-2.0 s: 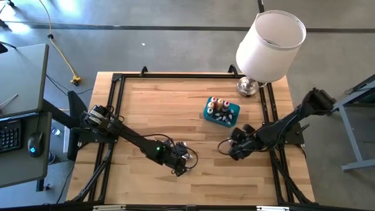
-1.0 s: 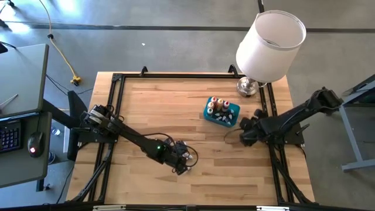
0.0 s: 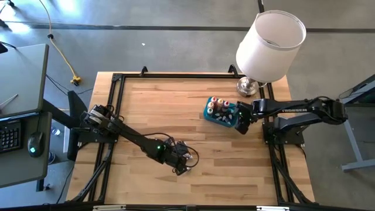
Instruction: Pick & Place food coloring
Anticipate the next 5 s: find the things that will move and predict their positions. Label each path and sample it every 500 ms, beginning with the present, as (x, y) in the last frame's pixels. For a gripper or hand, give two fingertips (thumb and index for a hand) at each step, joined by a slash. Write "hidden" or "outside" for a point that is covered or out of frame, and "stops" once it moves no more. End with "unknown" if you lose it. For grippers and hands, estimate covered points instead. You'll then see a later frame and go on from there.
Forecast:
red food coloring bottle: (188, 156) (188, 156) (188, 156) (188, 156) (188, 156) (188, 156) (188, 156) (188, 156) (192, 156) (199, 157) (205, 159)
robot's right gripper: (242, 122)/(245, 118) (244, 123)/(247, 119) (245, 125)/(246, 122) (246, 122)/(248, 120) (228, 113)/(230, 111) (231, 116)/(233, 112) (223, 120)/(225, 115) (205, 150)/(203, 144) (196, 155)/(193, 150) (200, 155)/(198, 151) (209, 160)/(205, 156)

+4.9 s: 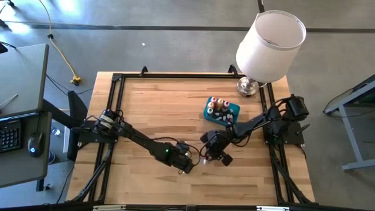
robot's left gripper: (182, 155)/(185, 158) (182, 155)/(186, 158) (184, 140)/(187, 145) (180, 137)/(183, 141) (179, 136)/(182, 141) (181, 137)/(184, 142) (181, 148)/(184, 152) (180, 154)/(182, 159) (182, 151)/(184, 156) (183, 152)/(184, 155) (200, 148)/(201, 151)
robot's right gripper: (209, 161)/(205, 157) (210, 161)/(206, 157) (208, 162)/(205, 158) (207, 163)/(205, 160) (218, 133)/(218, 130) (225, 118)/(227, 115) (223, 115)/(225, 110) (220, 119)/(221, 114) (218, 119)/(219, 114) (217, 128)/(218, 123) (223, 142)/(223, 137)

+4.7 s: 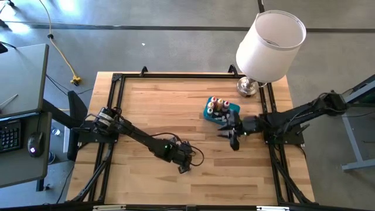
robot's left gripper: (186, 153)/(187, 155) (208, 134)/(210, 136) (223, 118)/(224, 120) (223, 111)/(225, 116) (221, 119)/(222, 125) (189, 143)/(191, 148) (182, 143)/(186, 147) (184, 142)/(188, 145) (181, 145)/(185, 148) (181, 148)/(183, 150) (180, 149)/(183, 152)
robot's right gripper: (217, 135)/(218, 130) (231, 149)/(232, 145) (234, 151)/(235, 147) (233, 152)/(234, 148) (230, 153)/(230, 148) (222, 159)/(222, 154) (218, 166)/(217, 161) (219, 164)/(218, 159) stops

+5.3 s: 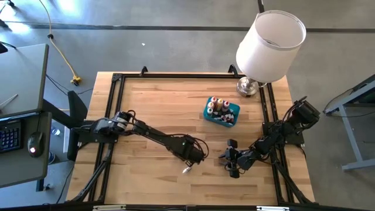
robot's left gripper: (179, 149)/(183, 153) (178, 152)/(182, 156) (182, 150)/(183, 152) (225, 130)/(226, 132) (227, 111)/(230, 115) (219, 110)/(221, 117) (194, 108)/(197, 116) (190, 110)/(192, 118) (187, 110)/(190, 118) (187, 109)/(189, 116) (185, 109)/(187, 116)
robot's right gripper: (219, 164)/(219, 158) (219, 164)/(219, 159) (221, 168)/(221, 163) (239, 160)/(240, 155) (240, 159)/(241, 155) (228, 161)/(227, 156) (203, 175)/(202, 168) (187, 174)/(185, 168) (187, 170)/(185, 165) (191, 163)/(190, 160) (226, 117)/(228, 114)

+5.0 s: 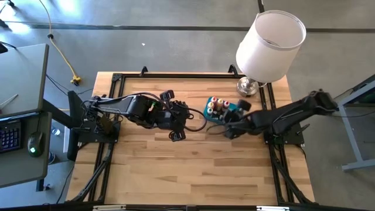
robot's left gripper: (185, 109)/(187, 116) (177, 103)/(180, 111) (164, 100)/(166, 107) (143, 113)/(145, 120) (145, 122)/(145, 129) (148, 119)/(148, 126) stops
robot's right gripper: (226, 117)/(228, 114) (228, 119)/(230, 115) (230, 108)/(232, 102) (234, 117)/(235, 111) (238, 122)/(238, 116) (235, 125)/(236, 120) stops

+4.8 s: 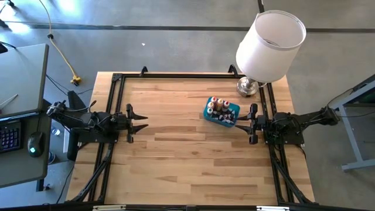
gloved hand: outside outside outside outside outside outside outside outside outside (3, 160)/(12, 149) (17, 148)/(25, 138)

